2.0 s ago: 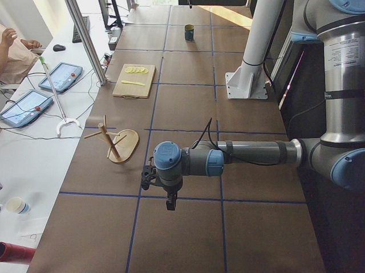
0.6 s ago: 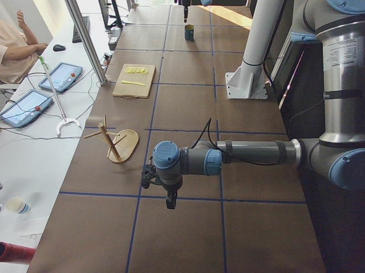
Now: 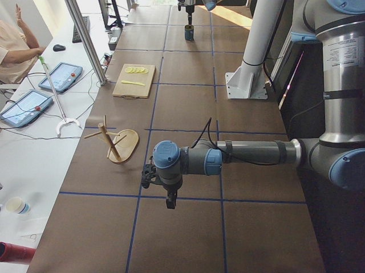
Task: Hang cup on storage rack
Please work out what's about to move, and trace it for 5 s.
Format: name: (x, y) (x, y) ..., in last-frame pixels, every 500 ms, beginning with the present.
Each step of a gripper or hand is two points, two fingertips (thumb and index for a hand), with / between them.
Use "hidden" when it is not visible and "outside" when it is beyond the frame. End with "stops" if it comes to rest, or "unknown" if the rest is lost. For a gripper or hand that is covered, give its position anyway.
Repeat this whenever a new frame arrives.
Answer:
dark teal cup: (189, 32) (189, 32) (189, 33) (186, 45) (182, 57) (181, 69) (183, 80) stops
hand on the left: (17, 11)/(17, 4) (14, 10)/(11, 4) (11, 8)/(5, 5) (11, 8)/(4, 5) (10, 8)/(4, 5) (13, 9)/(8, 5) (19, 10)/(16, 5) (17, 11)/(16, 6) (15, 12)/(17, 6) (14, 12)/(15, 6) (12, 11)/(13, 5)
robot's left gripper: (173, 204)/(177, 184) (174, 205)/(177, 184) (174, 205)/(177, 185) (174, 205)/(177, 184) (174, 205)/(177, 185) (174, 205)/(177, 185) (174, 206)/(177, 185) (174, 205)/(177, 185) (173, 204)/(176, 184) (170, 202)/(174, 182) (160, 197)/(167, 178)
robot's right gripper: (191, 28)/(191, 23) (192, 31)/(192, 27) (191, 30)/(191, 30) (185, 34)/(185, 34) (181, 50)/(181, 50) (182, 66)/(182, 65) (184, 75)/(184, 74) (182, 74)/(183, 69) (170, 56)/(172, 49) (163, 30)/(162, 25) (175, 15)/(172, 10)

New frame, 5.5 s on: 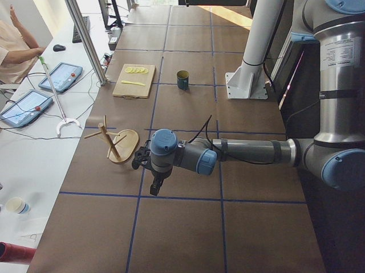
dark teal cup: (182, 80) (182, 80) (182, 80) (182, 80) (182, 80) (182, 79) (182, 79) (181, 78) (171, 73) (161, 68) (148, 71)
hand on the left: (11, 10)/(11, 5) (7, 13)/(6, 9) (3, 16)/(2, 13) (4, 16)/(2, 13) (4, 15)/(2, 12) (4, 16)/(2, 12) (4, 16)/(1, 13) (4, 16)/(1, 14) stops
robot's left gripper: (156, 192)/(165, 173) (152, 166)/(164, 152) (155, 126)/(169, 117) (167, 97)/(181, 91) (180, 88)/(192, 85) (185, 83)/(196, 81) (180, 87)/(190, 85) (183, 87)/(187, 86) (183, 79)/(186, 77) (173, 70)/(174, 67) (155, 65)/(153, 62)

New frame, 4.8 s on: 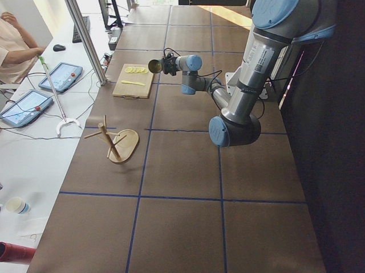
dark teal cup: (156, 66) (140, 76) (125, 87) (112, 96) (107, 103) (109, 112) (107, 117) (106, 121) stops
robot's left gripper: (165, 67)/(165, 63) (143, 64)/(141, 62) (128, 73)/(125, 71) (119, 88)/(116, 87) (115, 95)/(112, 93) (116, 104)/(114, 102) (119, 110)/(116, 109) (123, 113)/(114, 109) (126, 111)/(114, 106) (140, 110)/(130, 101) (148, 126)/(145, 109)

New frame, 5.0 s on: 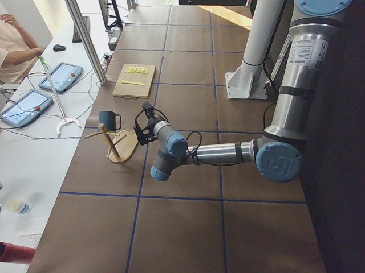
hand on the left: (2, 20)/(0, 18) (4, 20)/(1, 18) (6, 19)/(3, 17) (8, 15)/(4, 11) (9, 10)/(6, 6) (10, 8)/(7, 4) (11, 10)/(8, 6) (11, 11)/(9, 7) (10, 11)/(8, 7) (9, 11)/(7, 4) (7, 11)/(6, 2)
robot's left gripper: (148, 128)/(146, 110) (140, 149)/(148, 132) (129, 176)/(142, 162) (130, 202)/(143, 187) (151, 212)/(158, 192) (174, 206)/(177, 185) (176, 203)/(179, 182) stops

